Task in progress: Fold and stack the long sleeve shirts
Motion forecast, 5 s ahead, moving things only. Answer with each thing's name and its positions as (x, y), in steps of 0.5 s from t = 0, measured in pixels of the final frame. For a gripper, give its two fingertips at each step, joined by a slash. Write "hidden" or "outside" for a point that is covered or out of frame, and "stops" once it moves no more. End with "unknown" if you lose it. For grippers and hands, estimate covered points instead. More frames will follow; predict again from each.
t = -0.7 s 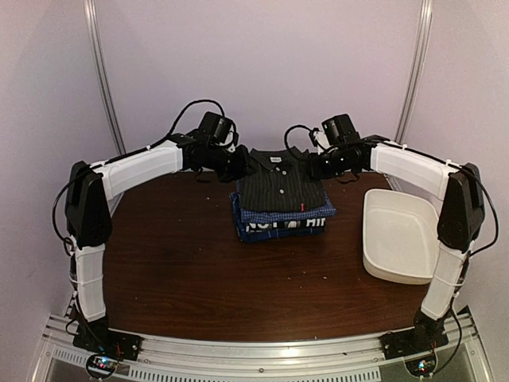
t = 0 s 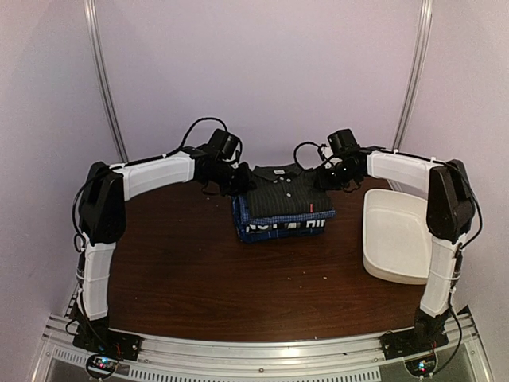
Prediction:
dark pinstriped folded shirt: (288, 192) (288, 192) (287, 193) (287, 194) (286, 194) (285, 194) (284, 193) (281, 187) (279, 173) (277, 162) (277, 162)
blue checked folded shirt: (285, 203) (285, 203) (285, 204) (285, 204) (285, 204) (285, 204) (284, 203) (282, 198) (279, 184) (278, 174) (278, 173)
black folded shirt with white lettering: (282, 213) (282, 213) (282, 213) (282, 213) (282, 213) (282, 213) (282, 212) (281, 207) (278, 193) (276, 183) (276, 182)
dark blue plaid folded shirt: (279, 218) (279, 218) (279, 218) (279, 218) (279, 218) (279, 218) (279, 218) (278, 215) (276, 200) (275, 189) (274, 188)
left gripper: (255, 185)/(254, 188) (257, 181)/(256, 186) (260, 177)/(258, 184) (258, 175)/(257, 183) (251, 177)/(250, 185) (238, 175)/(235, 183) (220, 169)/(216, 177) (206, 163)/(202, 171) (199, 163)/(195, 171) stops
right gripper: (313, 182)/(314, 185) (316, 191)/(317, 196) (318, 199)/(320, 206) (316, 208)/(318, 216) (306, 217)/(309, 226) (292, 233)/(296, 244) (274, 250)/(278, 263) (259, 239)/(262, 252) (258, 218)/(261, 229) (257, 204)/(260, 213) (261, 196)/(264, 206)

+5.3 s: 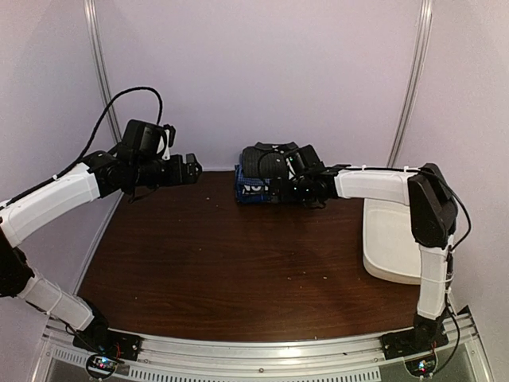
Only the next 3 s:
left gripper: (201, 168)/(198, 177) (194, 173)/(190, 184) (182, 181)/(176, 193) stops
right gripper: (268, 189)/(271, 198) (312, 177)/(315, 189) (352, 174)/(358, 193) (356, 179)/(363, 199) stops

